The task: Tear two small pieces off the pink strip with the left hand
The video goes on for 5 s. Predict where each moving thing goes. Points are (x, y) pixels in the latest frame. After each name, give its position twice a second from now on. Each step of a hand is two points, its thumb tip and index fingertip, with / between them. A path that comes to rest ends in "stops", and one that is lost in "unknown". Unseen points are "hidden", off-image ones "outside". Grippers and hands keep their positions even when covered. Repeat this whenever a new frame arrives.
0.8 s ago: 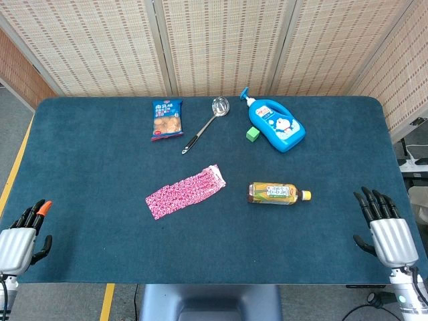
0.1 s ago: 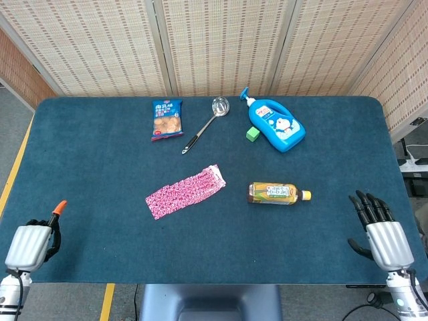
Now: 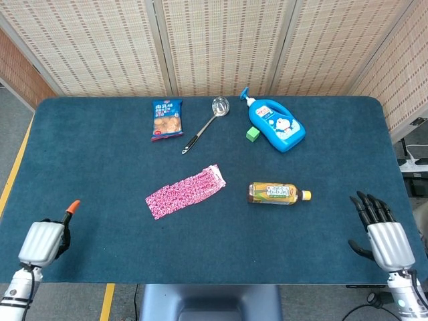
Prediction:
small pink patterned card: (158, 206) (158, 206) (158, 206) (158, 206) (155, 205) (142, 205) (117, 207) (108, 210) stops
left robot hand: (66, 223)/(78, 201) (117, 219)/(130, 204) (143, 221)/(156, 205) (148, 220)/(159, 204) (143, 219)/(153, 203) (130, 221)/(138, 204) (108, 223)/(114, 207) (112, 219)/(120, 202) (134, 219)/(146, 200) (146, 223)/(158, 207) (143, 224)/(154, 208)

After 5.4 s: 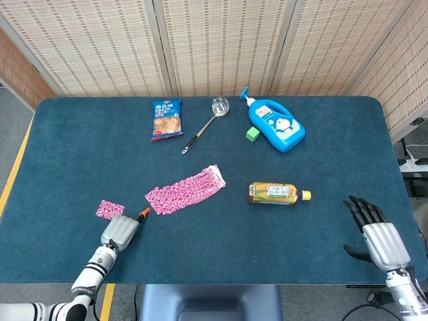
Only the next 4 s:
small pink patterned card: (158, 201) (158, 201) (158, 201) (149, 207) (138, 215) (134, 221) (133, 227) stops
left robot hand: (137, 225)/(148, 209) (143, 221)/(155, 203) (150, 220)/(161, 203) (143, 227)/(154, 210) (132, 235)/(143, 219) (127, 241)/(135, 228) (122, 246)/(128, 237) (113, 245)/(119, 236) (104, 237)/(113, 219)

